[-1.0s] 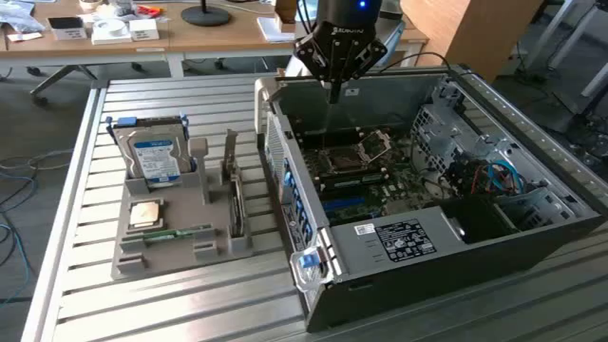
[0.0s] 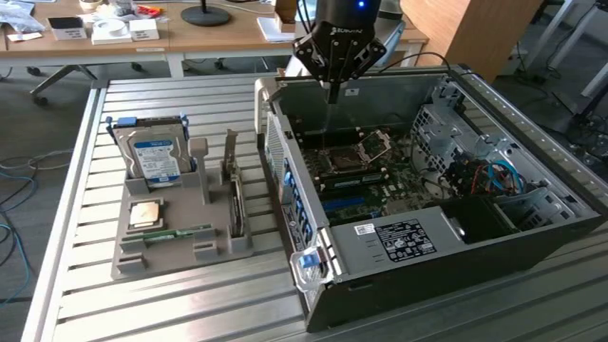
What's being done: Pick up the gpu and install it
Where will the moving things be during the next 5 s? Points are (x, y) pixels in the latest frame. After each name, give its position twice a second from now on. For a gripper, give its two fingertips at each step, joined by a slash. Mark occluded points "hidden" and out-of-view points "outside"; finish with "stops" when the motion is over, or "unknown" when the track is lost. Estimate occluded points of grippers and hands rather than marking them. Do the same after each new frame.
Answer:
gripper: (329, 100)/(329, 100) (328, 100)/(328, 100) (327, 100)/(327, 100) (326, 100)/(326, 100) (324, 100)/(324, 100) (321, 100)/(321, 100) (318, 101)/(317, 101) (314, 101)/(314, 101) (311, 101)/(311, 101) (308, 101)/(308, 101) (306, 102)/(306, 102)

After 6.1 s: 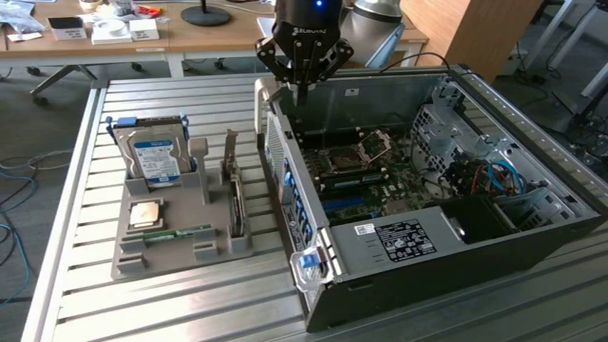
gripper: (299, 102)/(299, 102) (296, 103)/(296, 103) (293, 103)/(293, 103) (290, 103)/(290, 103) (288, 103)/(287, 103) (286, 104)/(285, 104) (284, 104)/(283, 104) (282, 104)/(281, 104) (280, 104)/(280, 104) (278, 104)/(278, 104) (275, 105)/(275, 105)

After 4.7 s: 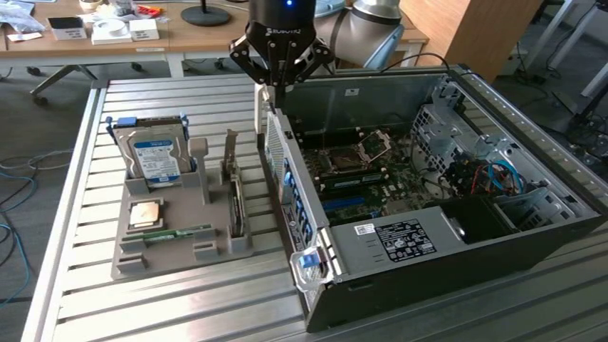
gripper: (277, 104)/(277, 104) (273, 105)/(273, 105) (268, 105)/(268, 105) (264, 106)/(263, 106) (260, 106)/(260, 106) (259, 106)/(258, 106) (259, 106)/(258, 106) (254, 107)/(254, 107) (250, 107)/(250, 107) (246, 108)/(245, 108) (243, 108)/(243, 108)

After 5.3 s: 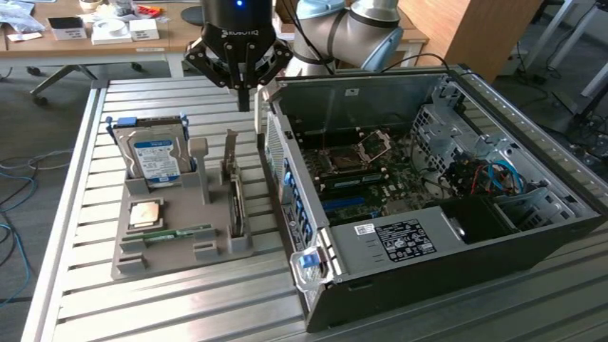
gripper: (243, 108)/(243, 108) (242, 108)/(241, 108) (240, 108)/(239, 108) (240, 110)/(240, 110) (241, 114)/(241, 114) (242, 117)/(241, 117) (237, 119)/(237, 119) (231, 120)/(231, 120) (226, 121)/(226, 121) (226, 123)/(226, 123) (226, 126)/(225, 126)

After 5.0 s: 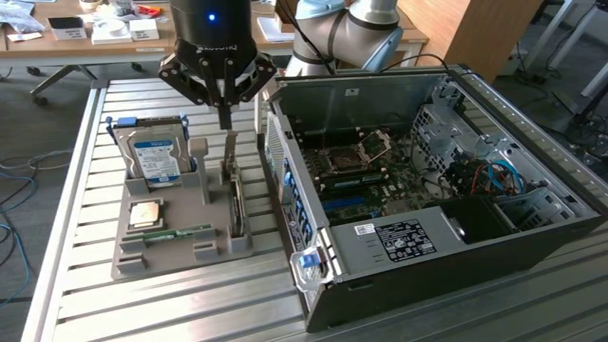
gripper: (226, 126)/(225, 126) (223, 127)/(223, 127) (223, 128)/(222, 128) (223, 128)/(222, 128) (223, 128)/(222, 128) (225, 128)/(220, 129) (228, 128)/(217, 129) (229, 128)/(216, 129) (235, 127)/(209, 129) (235, 129)/(210, 131) (236, 134)/(211, 136)

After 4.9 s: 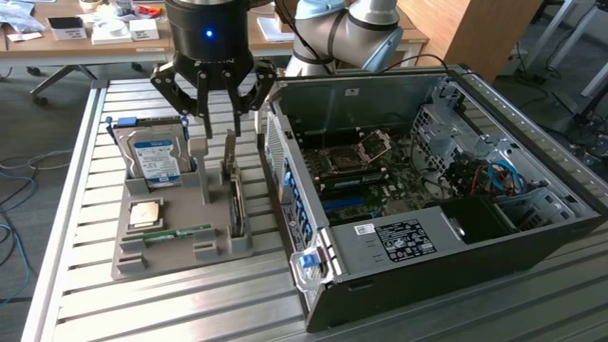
gripper: (236, 133)/(210, 135) (236, 138)/(211, 140) (236, 143)/(212, 145) (237, 147)/(212, 149) (237, 148)/(213, 150) stops

